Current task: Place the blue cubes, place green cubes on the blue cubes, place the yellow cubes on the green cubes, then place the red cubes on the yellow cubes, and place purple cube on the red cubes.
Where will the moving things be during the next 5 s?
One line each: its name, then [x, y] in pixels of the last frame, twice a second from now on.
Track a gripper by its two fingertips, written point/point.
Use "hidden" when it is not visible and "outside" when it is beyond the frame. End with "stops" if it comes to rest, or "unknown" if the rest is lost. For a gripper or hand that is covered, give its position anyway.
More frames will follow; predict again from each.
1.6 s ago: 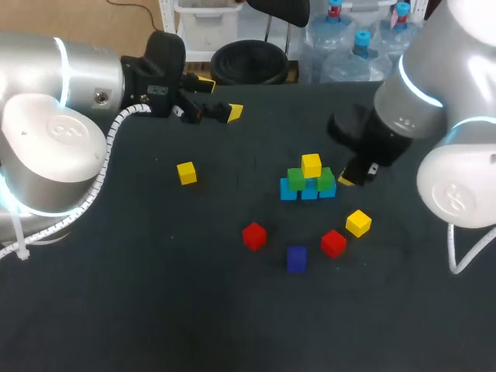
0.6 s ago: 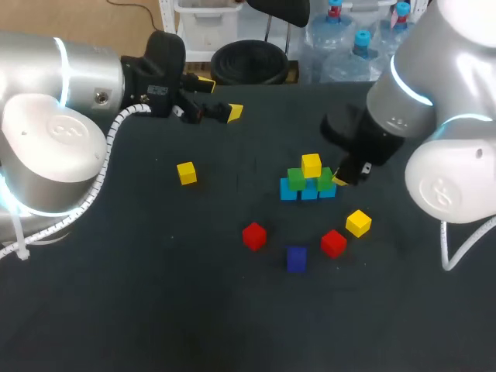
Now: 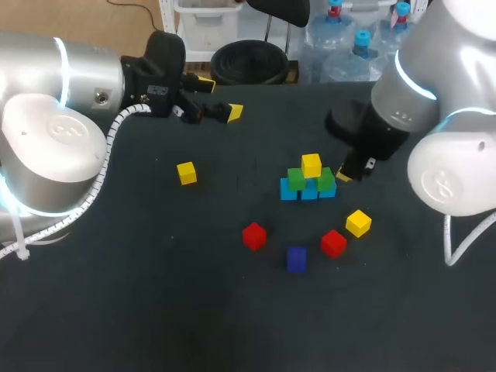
robot's right gripper: [344, 177]/[344, 177] [343, 179]/[343, 178] [340, 179]/[341, 179] [340, 179]/[340, 179] [339, 179]/[339, 179] [343, 178]/[343, 178] [341, 190]/[341, 190] [332, 193]/[332, 192] [330, 193]/[330, 193] stops

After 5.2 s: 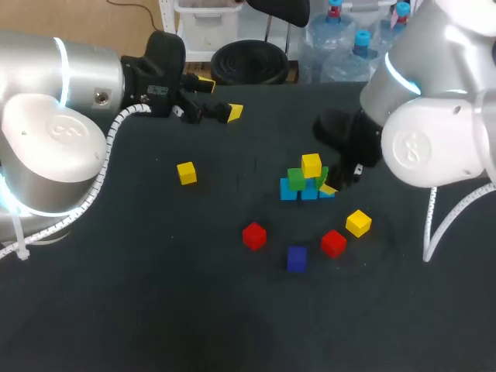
yellow cube: [358, 223] [358, 223] [358, 223] [358, 223] [358, 223] [358, 224] [356, 225] [358, 224] [364, 215] [368, 185] [357, 175]
robot's right gripper: [327, 191]/[327, 191] [323, 191]/[323, 191] [333, 176]/[333, 176] [366, 181]/[366, 180] [363, 212]/[366, 202] [359, 237]/[374, 206] [352, 229]/[361, 214] [353, 229]/[360, 217] [359, 217]/[363, 205] [368, 189]/[367, 175] [354, 170]/[353, 157]

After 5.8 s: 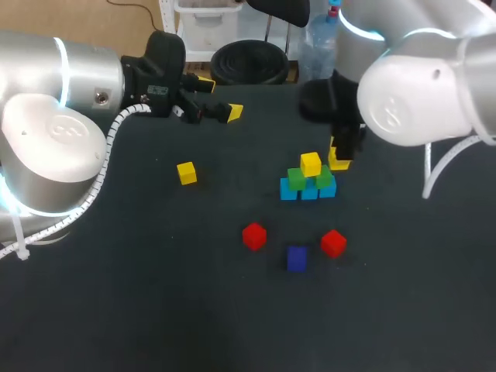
yellow cube: [339, 158] [333, 160] [331, 164] stops
robot's right gripper: [340, 163]/[337, 150] [335, 165]/[332, 153] [331, 168]/[328, 156] [328, 170]/[325, 158] [329, 169]/[326, 157] [329, 169]/[326, 157] [330, 174]/[325, 151] [334, 159]/[333, 125] [342, 167]/[335, 130] [329, 173]/[318, 137] [323, 170]/[317, 150]

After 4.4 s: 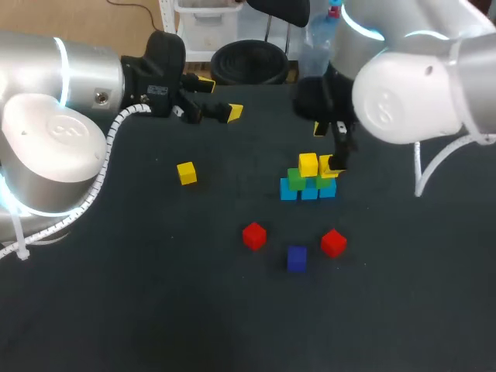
robot's right gripper: [331, 171]/[321, 135] [324, 170]/[318, 148] [324, 170]/[319, 154] [324, 169]/[320, 158] [326, 177]/[319, 152] [321, 181]/[312, 148] [315, 172]/[311, 157] [315, 169]/[311, 158] [316, 169]/[313, 158] [317, 170]/[314, 158] [318, 174]/[309, 145]

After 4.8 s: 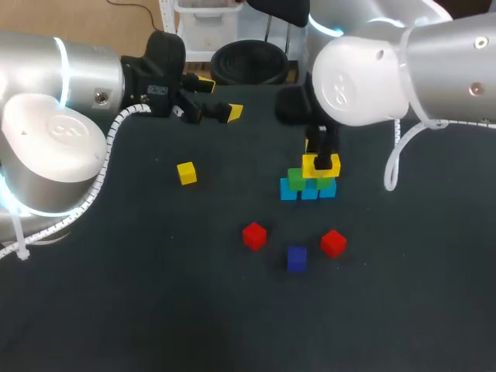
robot's left gripper: [213, 87]/[238, 110] [213, 87]/[238, 110] [213, 87]/[238, 110] [213, 87]/[238, 110] [213, 87]/[238, 110] [220, 98]/[242, 127] [223, 96]/[245, 126] stops
robot's right gripper: [318, 174]/[312, 153] [324, 156]/[319, 123] [354, 129]/[361, 97] [372, 127]/[384, 95] [372, 129]/[385, 97] [372, 129]/[385, 97] [373, 129]/[385, 97] [366, 137]/[373, 101] [345, 160]/[342, 123] [345, 172]/[341, 138] [340, 171]/[337, 153]

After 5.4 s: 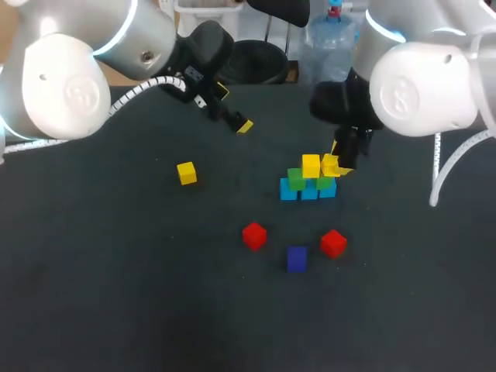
yellow cube: [331, 165] [323, 151] [315, 136] [315, 136] [315, 136] [315, 136] [315, 136] [316, 137] [326, 128] [341, 122] [349, 129]
robot's right gripper: [340, 172]/[338, 156] [340, 168]/[338, 152] [346, 165]/[345, 141] [331, 150]/[334, 136] [316, 140]/[322, 126] [310, 140]/[328, 115] [310, 142]/[329, 119] [317, 141]/[323, 133] [321, 133]/[326, 125] [345, 121]/[348, 112] [350, 142]/[351, 132]

